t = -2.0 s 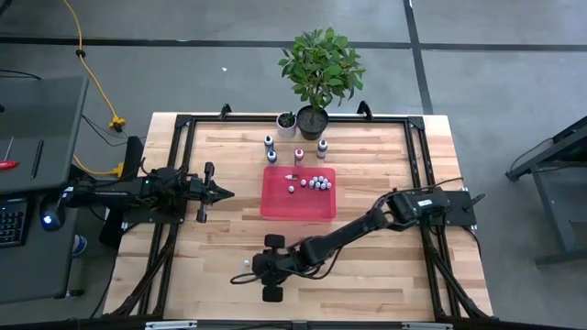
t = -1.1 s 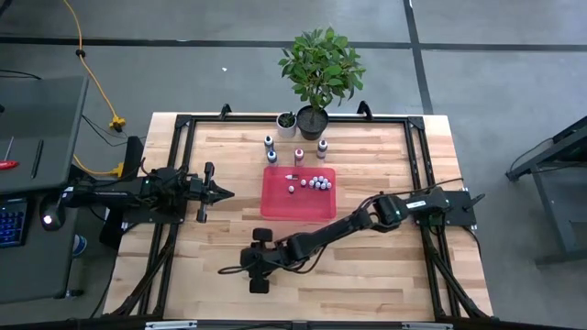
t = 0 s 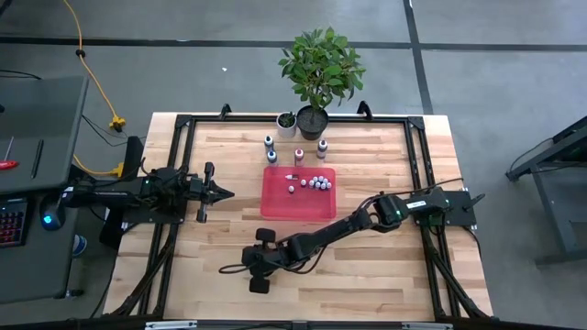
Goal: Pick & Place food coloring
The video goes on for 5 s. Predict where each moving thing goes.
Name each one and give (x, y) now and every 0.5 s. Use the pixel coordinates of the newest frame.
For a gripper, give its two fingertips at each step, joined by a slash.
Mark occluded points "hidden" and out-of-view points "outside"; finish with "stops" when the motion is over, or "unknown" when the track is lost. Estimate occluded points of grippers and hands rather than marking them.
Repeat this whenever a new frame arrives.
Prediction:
robot's right gripper: (246, 266)/(247, 260) (246, 264)/(246, 262) (246, 265)/(246, 262) (247, 263)/(247, 261) (252, 251)/(253, 248) (277, 214)/(278, 212) (283, 193)/(286, 192) (278, 182)/(280, 181) stops

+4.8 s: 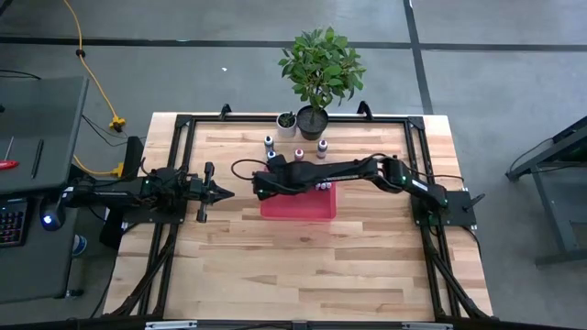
robot's right gripper: (279, 178)/(279, 178) (284, 178)/(285, 177) (313, 171)/(314, 170) (324, 184)/(325, 183) (310, 178)/(311, 175) (282, 157)/(283, 151) (265, 147)/(268, 138) (264, 141)/(270, 132) (261, 136)/(271, 130) (263, 138)/(273, 133) (264, 141)/(275, 136)

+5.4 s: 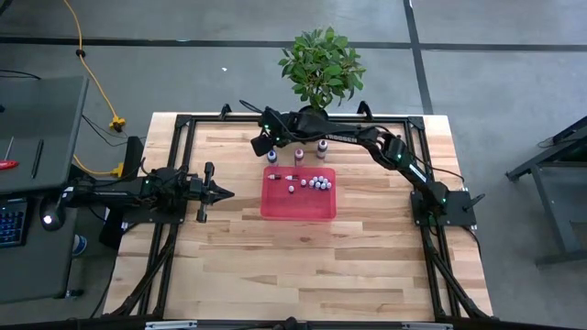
teal food coloring bottle: hidden hidden hidden hidden hidden hidden hidden hidden (253, 151) (275, 169) (291, 182)
robot's right gripper: (263, 143)/(274, 139) (262, 143)/(272, 139) (262, 144)/(272, 140) (265, 144)/(271, 141) (265, 144)/(270, 141) (264, 142)/(270, 139) (261, 134)/(266, 131) (252, 128)/(257, 124) (251, 139)/(255, 134) (278, 181)/(282, 175) (297, 188)/(302, 182)

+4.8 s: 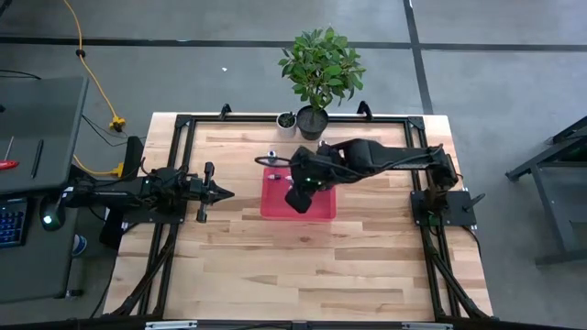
robot's right gripper: (294, 186)/(298, 179) (286, 193)/(291, 188) (273, 200)/(279, 195) (286, 192)/(292, 189) (312, 181)/(320, 178) (321, 191)/(328, 189) (317, 199)/(323, 196) (319, 205)/(324, 201) (321, 203)/(330, 197) (323, 196)/(332, 189) (314, 178)/(320, 167)

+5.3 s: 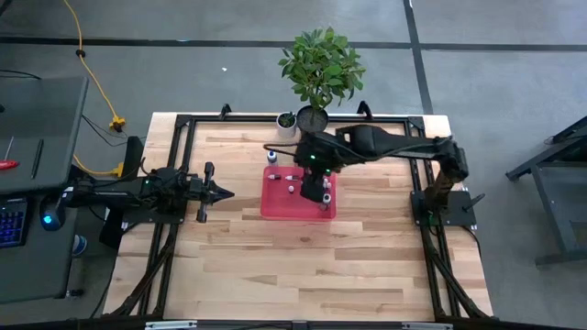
robot's right gripper: (301, 179)/(305, 167) (282, 167)/(288, 157) (271, 157)/(280, 151) (266, 159)/(276, 154) (262, 165)/(275, 158) (262, 168)/(277, 160) (268, 158)/(282, 148) (274, 161)/(287, 149) (271, 158)/(283, 145) (268, 158)/(282, 146) (268, 166)/(282, 155)

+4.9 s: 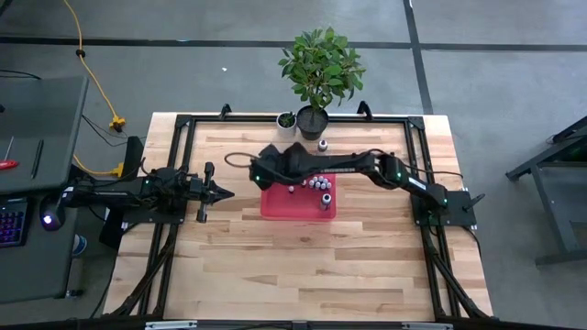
robot's right gripper: (270, 164)/(284, 153) (261, 165)/(276, 156) (262, 159)/(278, 152) (259, 156)/(275, 150) (261, 155)/(273, 151) (263, 155)/(272, 152) (265, 155)/(271, 152) (265, 155)/(271, 152) (266, 150)/(272, 148) (265, 144)/(272, 142) (262, 145)/(268, 142)

